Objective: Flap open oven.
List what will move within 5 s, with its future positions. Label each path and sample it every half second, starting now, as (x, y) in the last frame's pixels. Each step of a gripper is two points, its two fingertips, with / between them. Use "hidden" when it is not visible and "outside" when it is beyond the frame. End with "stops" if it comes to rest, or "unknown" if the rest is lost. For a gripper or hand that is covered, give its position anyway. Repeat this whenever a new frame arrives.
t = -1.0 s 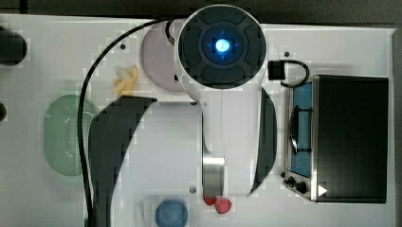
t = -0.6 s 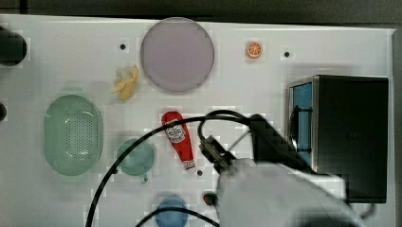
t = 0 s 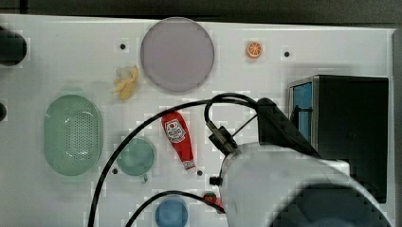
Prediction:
blue oven door with black handle: (301, 130) (301, 130) (301, 130) (301, 130) (301, 130) (301, 130) (301, 130) (300, 130) (288, 129) (277, 128) (269, 128)
gripper: (244, 166)/(231, 151) (239, 167)/(230, 157) (274, 142)/(262, 136) (296, 145)/(284, 141) (313, 141)/(302, 138) (320, 139)/(310, 137) (311, 139)/(300, 137) (310, 138)/(299, 136) (301, 133)/(290, 132) (271, 127)/(261, 127) (250, 130)/(242, 131)

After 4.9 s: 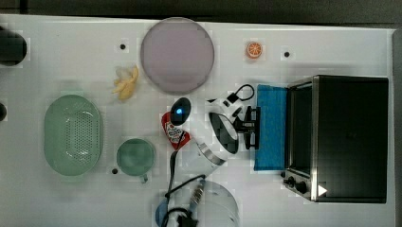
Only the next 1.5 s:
gripper: (253, 130)/(245, 130) (244, 133)/(237, 134) (245, 131)/(237, 132) (229, 112)/(221, 108)

